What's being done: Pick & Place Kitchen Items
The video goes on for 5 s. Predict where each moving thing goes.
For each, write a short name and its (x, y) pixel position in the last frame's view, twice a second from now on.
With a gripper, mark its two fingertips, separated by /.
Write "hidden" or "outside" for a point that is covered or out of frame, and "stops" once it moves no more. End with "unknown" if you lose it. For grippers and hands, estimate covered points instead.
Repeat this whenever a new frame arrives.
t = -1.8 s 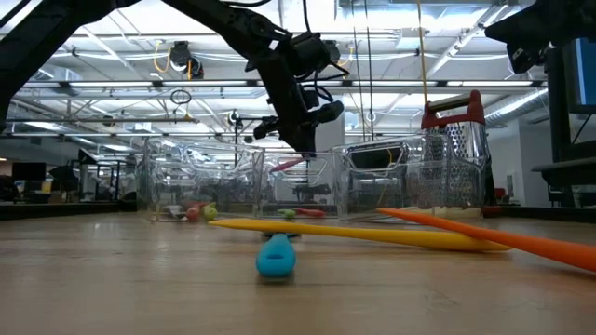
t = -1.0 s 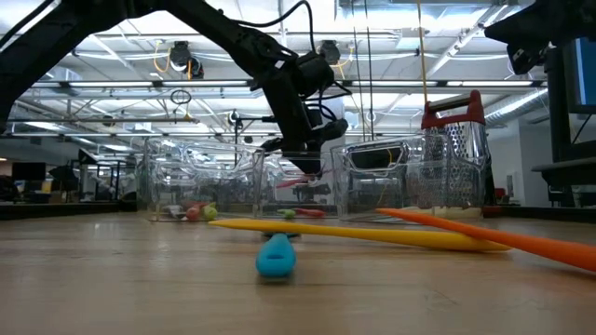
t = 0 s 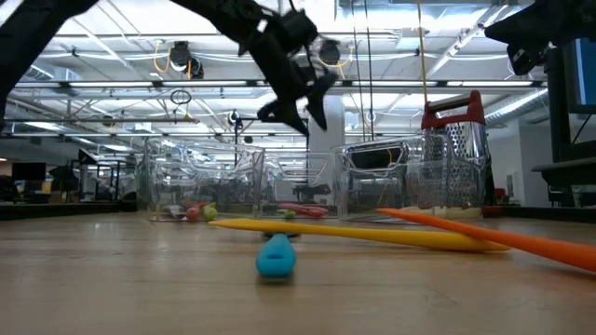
robot's left gripper: (310, 138)/(327, 133) (324, 71)/(343, 52) (336, 36)/(366, 5) (328, 66)/(369, 35) (315, 138)/(365, 115) (339, 170)/(382, 148) (344, 188)/(386, 163) (338, 222)/(376, 198) (330, 235)/(368, 212) (317, 259)/(358, 235) (316, 257)/(337, 246)

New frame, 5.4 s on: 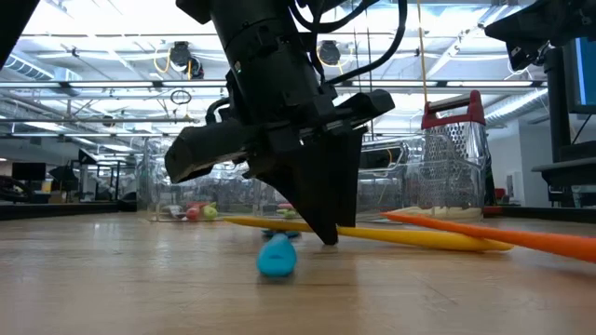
yellow plastic knife: (371, 234) (376, 233) (378, 232) (378, 230) (382, 222) (376, 211) (362, 159) (333, 83) (310, 80) (305, 86) (298, 103)
orange plastic utensil: (506, 236) (506, 232) (506, 231) (506, 231) (506, 243) (504, 251) stops
robot's left gripper: (321, 252)/(335, 244) (327, 244)/(329, 243) (326, 244)/(328, 242) (327, 230)/(329, 229) (338, 219)/(339, 219) (332, 198)/(332, 198) (329, 146)/(329, 146) (323, 75)/(323, 75) (300, 70)/(301, 70) (302, 80)/(302, 80) (295, 95)/(295, 95)

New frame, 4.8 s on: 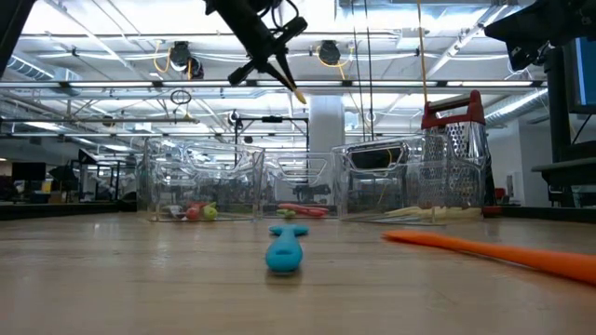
yellow plastic knife: (298, 94) (297, 117) (298, 140) (299, 163) (301, 186) (305, 197) (311, 204) stops
robot's left gripper: (295, 88)/(295, 88) (300, 115)/(300, 115) (303, 147)/(303, 147) (305, 165)/(305, 165) (304, 189)/(305, 189) (303, 195)/(307, 193) (300, 183)/(312, 175) (300, 116)/(310, 106) (293, 73)/(303, 63) (302, 41)/(317, 25) (307, 4)/outside

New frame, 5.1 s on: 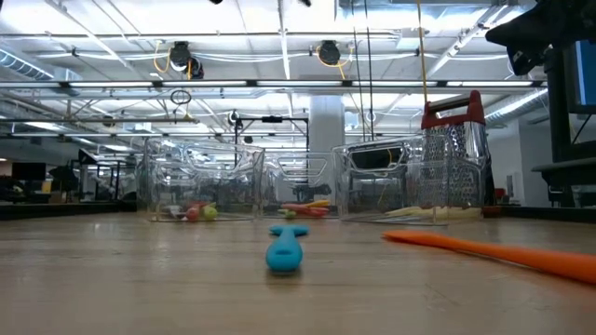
blue plastic utensil: (286, 248) (286, 248) (286, 248) (286, 248) (286, 248) (284, 248) (246, 235) (235, 181) (251, 61) (277, 33) (296, 52)
robot's left gripper: (311, 4)/outside (311, 80)/(342, 61) (289, 178)/(323, 169) (274, 183)/(330, 171) (251, 226)/(325, 222) (243, 259)/(297, 259) (275, 260)/(277, 260) (280, 199)/(282, 199) (292, 77)/(293, 76) (295, 46)/(296, 46) (308, 51)/(309, 50)

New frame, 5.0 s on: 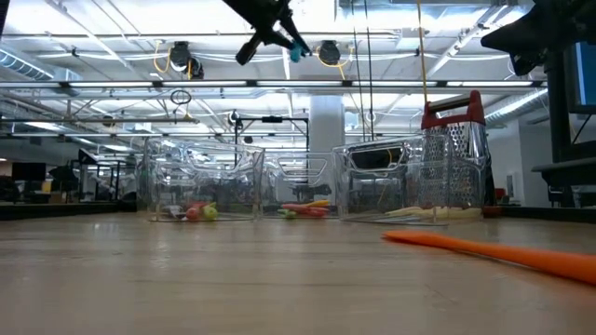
blue plastic utensil: (296, 52) (297, 87) (303, 144) (305, 163) (304, 183) (304, 189) (305, 194) (306, 196) stops
robot's left gripper: (308, 51)/(309, 50) (301, 76)/(301, 76) (306, 130)/(306, 129) (310, 148)/(311, 148) (311, 170)/(312, 170) (312, 177)/(314, 176) (312, 177)/(315, 175) (314, 176)/(319, 173) (312, 165)/(328, 153) (313, 97)/(325, 84) (304, 43)/(313, 25)

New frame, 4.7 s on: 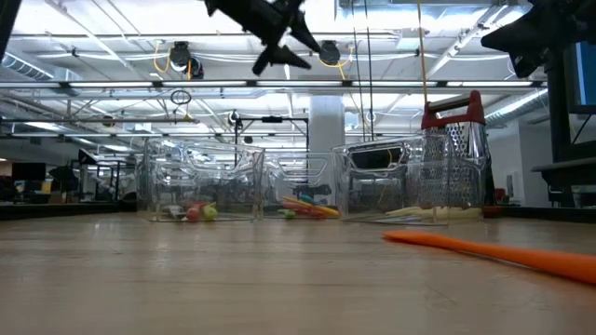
robot's left gripper: (312, 70)/(322, 56) (302, 33)/(311, 13) outside outside outside outside (117, 9)/outside (106, 11)/outside (102, 32)/(72, 7) (96, 38)/(66, 13) (96, 38)/(66, 13)
robot's right gripper: (484, 50)/(484, 50) (485, 31)/(485, 31) (466, 15)/(466, 16) outside (435, 9)/(434, 11) outside outside outside (437, 27)/(437, 27) (455, 81)/(458, 85) (441, 131)/(472, 162)

